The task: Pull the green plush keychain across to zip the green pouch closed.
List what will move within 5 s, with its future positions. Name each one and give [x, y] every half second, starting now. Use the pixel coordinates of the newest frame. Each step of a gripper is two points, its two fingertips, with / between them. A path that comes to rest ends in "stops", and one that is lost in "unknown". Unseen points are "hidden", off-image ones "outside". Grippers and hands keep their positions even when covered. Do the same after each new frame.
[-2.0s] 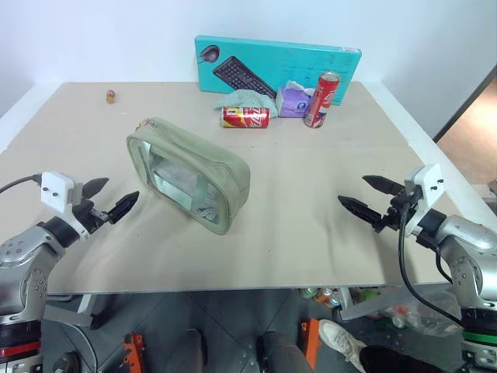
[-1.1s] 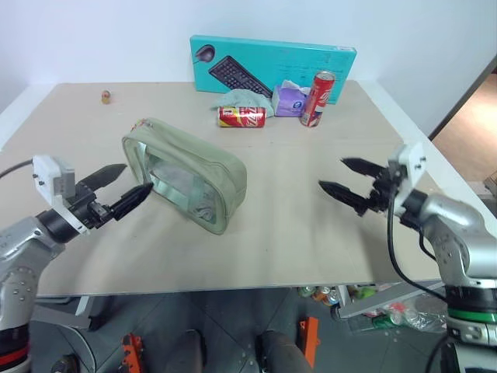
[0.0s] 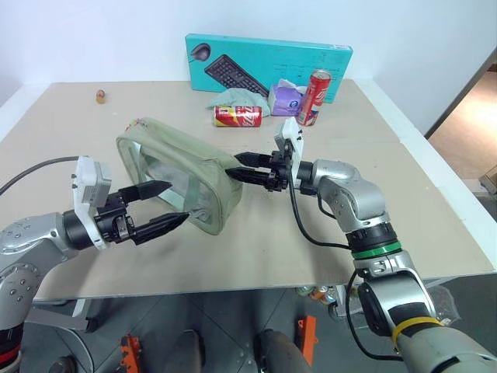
green zip pouch with clear window: [179, 175] [181, 176] [228, 171] [240, 169] [242, 169] [242, 169] [242, 169] [242, 173] [242, 177] [243, 180] [244, 181]
green plush keychain: hidden hidden [176, 135] [185, 135] [186, 135] [186, 135] [186, 135] [180, 146] [174, 157] [170, 166] [172, 166]
left gripper: [172, 184]/[190, 214] [174, 183]/[193, 213] [175, 183]/[193, 211] [177, 184]/[194, 212] [183, 186]/[200, 216] [193, 188]/[207, 222] [204, 193]/[214, 232] [203, 191]/[213, 229] [201, 188]/[212, 225] [199, 183]/[210, 219] [181, 171]/[195, 202]
right gripper: [234, 156]/[225, 171] [235, 162]/[228, 170] [287, 148]/[282, 157] [304, 119]/[294, 141] [312, 111]/[295, 140] [306, 140]/[287, 167] [300, 166]/[280, 188] [303, 166]/[285, 184] [305, 167]/[290, 179] [309, 169]/[296, 177] [310, 170]/[297, 178]

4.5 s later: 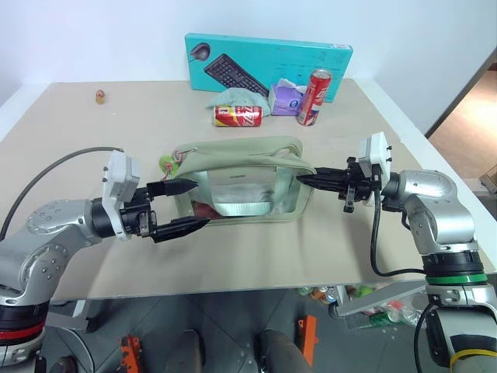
green zip pouch with clear window: [243, 180] [244, 181] [245, 182] [247, 182] [250, 183] [251, 183] stops
green plush keychain: [170, 166] [172, 166] [173, 166] [175, 166] [178, 166] [179, 162] [186, 141] [231, 138] [231, 154] stops
left gripper: [199, 183]/[210, 219] [181, 171]/[195, 202] [164, 159]/[180, 184] [163, 153]/[176, 175] [176, 155]/[182, 174] [175, 155]/[178, 162] [178, 127]/[182, 136] [235, 121]/[236, 129] [235, 140]/[236, 148] [235, 129]/[240, 162] [189, 122]/[200, 155]
right gripper: [309, 169]/[296, 177] [310, 170]/[297, 178] [312, 171]/[298, 180] [314, 172]/[300, 181] [317, 173]/[304, 182] stops

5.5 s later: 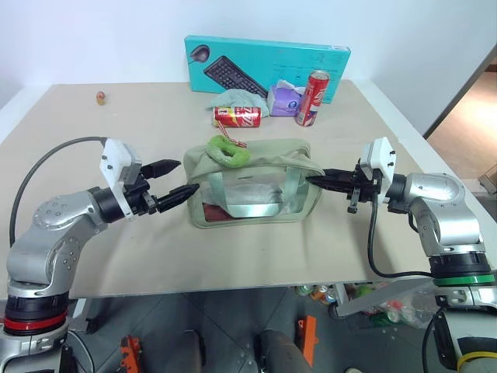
green plush keychain: [228, 152] [228, 149] [231, 151] [238, 149] [247, 141] [255, 134] [281, 143] [310, 164] [329, 189] [326, 186] [318, 209]
left gripper: [181, 162]/[200, 185] [196, 170]/[201, 174] [198, 170]/[204, 174] [201, 170]/[208, 174] [202, 169]/[208, 173] [203, 167]/[209, 171] [202, 165]/[208, 169] [200, 162]/[206, 166] [199, 160]/[205, 163] [197, 163]/[204, 167] [171, 151]/[194, 169]
right gripper: [318, 169]/[305, 179] [318, 170]/[305, 179] [288, 145]/[277, 180] [252, 123]/[243, 167] [262, 126]/[255, 154] [271, 128]/[266, 141] [295, 139]/[290, 148] [319, 162]/[315, 168] [334, 189]/[329, 193] [334, 183]/[324, 193] [365, 157]/[339, 175]

